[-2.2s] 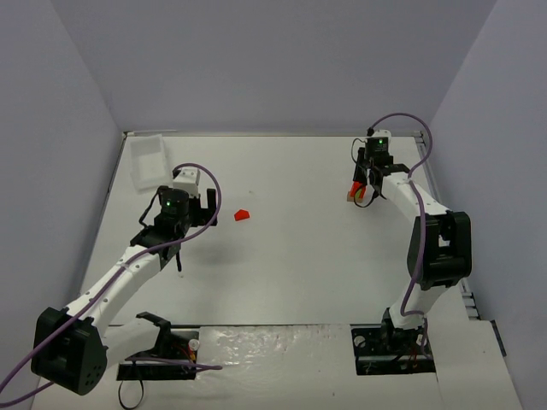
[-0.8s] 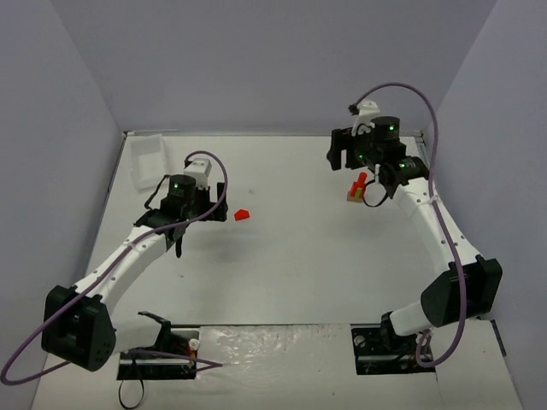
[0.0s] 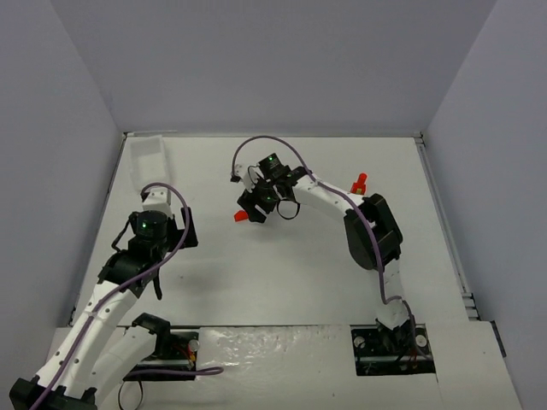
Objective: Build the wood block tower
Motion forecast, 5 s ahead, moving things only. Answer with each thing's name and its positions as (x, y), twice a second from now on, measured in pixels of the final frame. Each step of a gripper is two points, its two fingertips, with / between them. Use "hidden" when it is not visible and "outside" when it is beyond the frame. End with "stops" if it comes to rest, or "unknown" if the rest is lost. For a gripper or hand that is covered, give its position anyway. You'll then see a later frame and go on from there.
red triangular roof block: (242, 215) (242, 215) (241, 215) (255, 202) (306, 175) (307, 212) (295, 226) stops
robot's left gripper: (158, 232)/(192, 228) (156, 240)/(190, 236) (156, 241)/(190, 237) (157, 240)/(191, 237) (171, 223)/(204, 225) (176, 216)/(208, 220) stops
robot's right gripper: (251, 219)/(259, 203) (241, 226)/(247, 211) (241, 219)/(244, 211) (246, 217)/(249, 211) (322, 160)/(327, 153) (301, 227)/(304, 221) (295, 227)/(298, 221) stops

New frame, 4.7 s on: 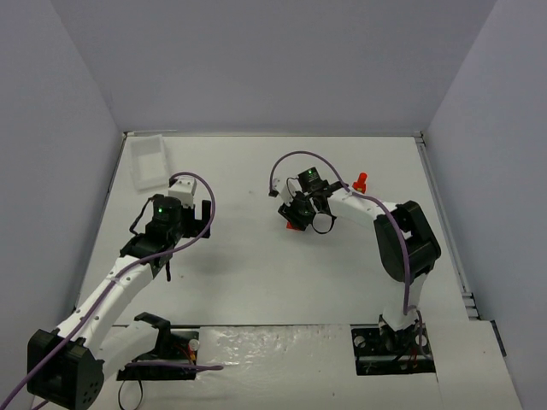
red triangular roof block: (294, 225) (294, 224) (305, 208) (346, 168) (366, 168) (364, 172) stops
robot's left gripper: (175, 215)/(207, 219) (175, 215)/(207, 219) (175, 215)/(207, 219) (180, 214)/(211, 221) (186, 215)/(216, 223) stops
robot's right gripper: (292, 226)/(297, 217) (293, 226)/(296, 219) (294, 220)/(296, 214) (352, 165)/(356, 159) (369, 168)/(372, 162) (364, 172)/(367, 166) stops

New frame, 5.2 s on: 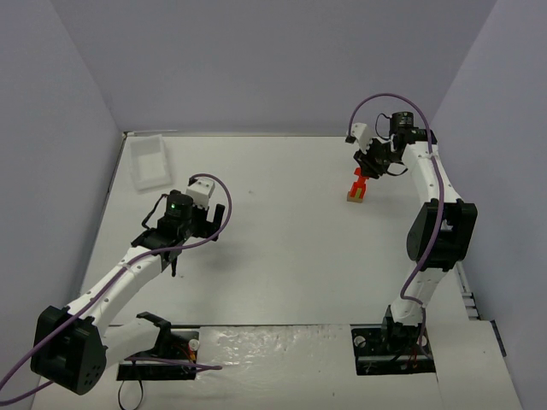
robot's left gripper: (188, 213)/(218, 223) (188, 213)/(218, 223) (188, 213)/(218, 223) (188, 213)/(218, 223) (188, 213)/(218, 223) (188, 213)/(218, 223) (188, 213)/(218, 223) (167, 191)/(203, 197) (145, 201)/(183, 205) stops
robot's right gripper: (362, 174)/(365, 168) (362, 174)/(365, 168) (363, 174)/(366, 168) (362, 174)/(366, 168) (362, 175)/(366, 168) (361, 177)/(366, 167) (367, 152)/(379, 137) (392, 150)/(421, 144) (403, 180)/(443, 186) (413, 175)/(454, 185) (414, 173)/(455, 183)

